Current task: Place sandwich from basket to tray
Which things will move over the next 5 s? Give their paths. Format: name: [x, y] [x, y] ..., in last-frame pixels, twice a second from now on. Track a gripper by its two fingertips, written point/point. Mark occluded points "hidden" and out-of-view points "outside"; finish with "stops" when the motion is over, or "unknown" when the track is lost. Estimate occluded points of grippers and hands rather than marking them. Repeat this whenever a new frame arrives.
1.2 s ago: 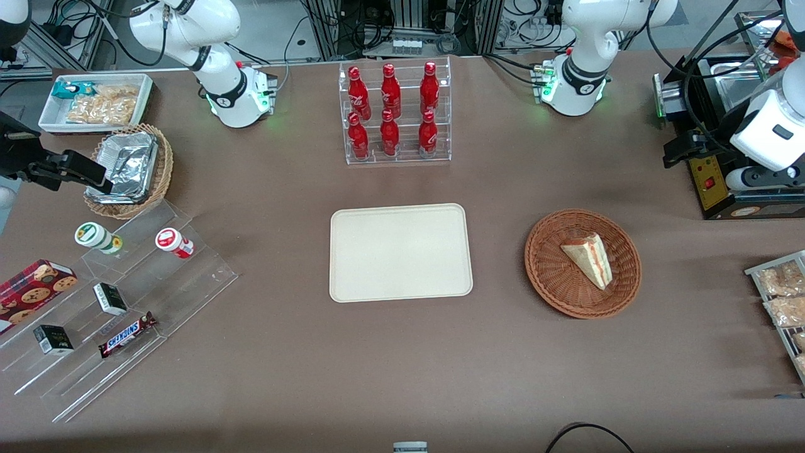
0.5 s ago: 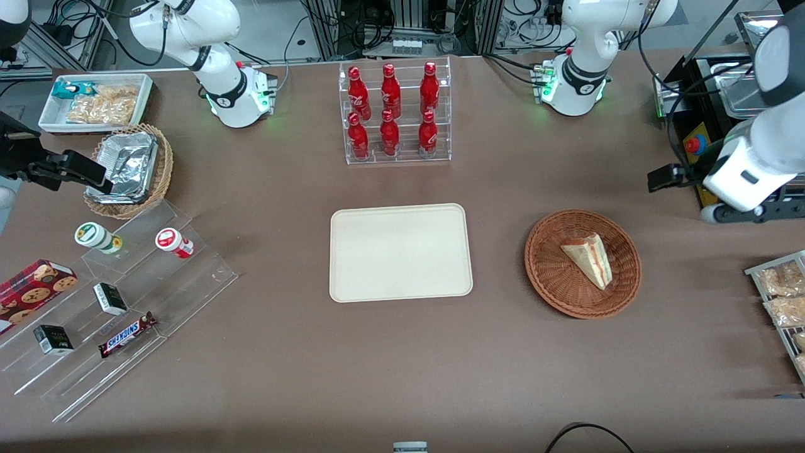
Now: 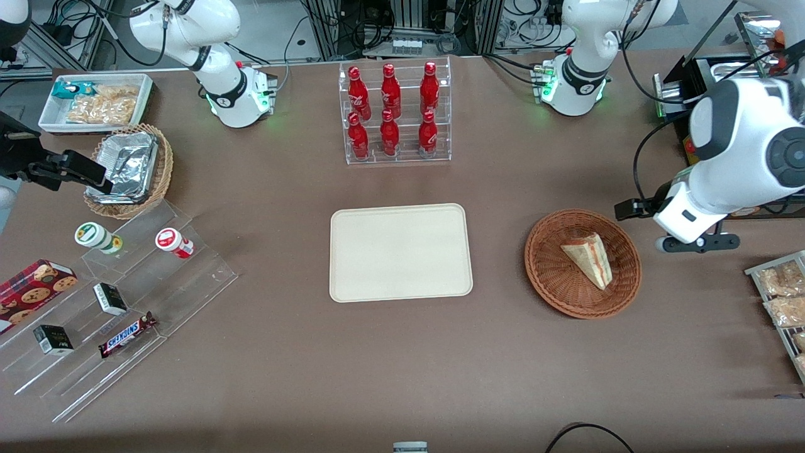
triangular sandwich: [589, 259] [589, 259] [589, 259] [589, 259] [589, 259] [589, 259] [587, 257] [558, 255] [505, 255] [455, 255] [405, 255]
gripper: [621, 216]/[663, 213] [606, 232]/[644, 228] [590, 240]/[622, 227] [583, 254]/[607, 232] [580, 259]/[601, 236] [583, 256]/[594, 243] [596, 250]/[602, 243] [561, 240]/[567, 239] [497, 237]/[502, 236] [438, 243]/[443, 241] [400, 241]/[405, 239]

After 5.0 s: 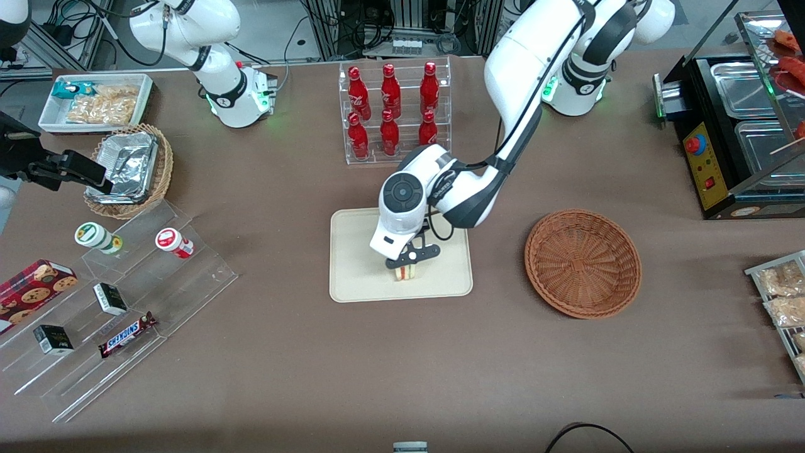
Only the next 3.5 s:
gripper: [399, 241]/[404, 239] [395, 241]/[401, 239] [381, 242]/[409, 235] [398, 227]/[434, 216] [463, 229]/[502, 215] [531, 220]/[574, 210] [598, 196]/[645, 191] [645, 173]/[696, 173]

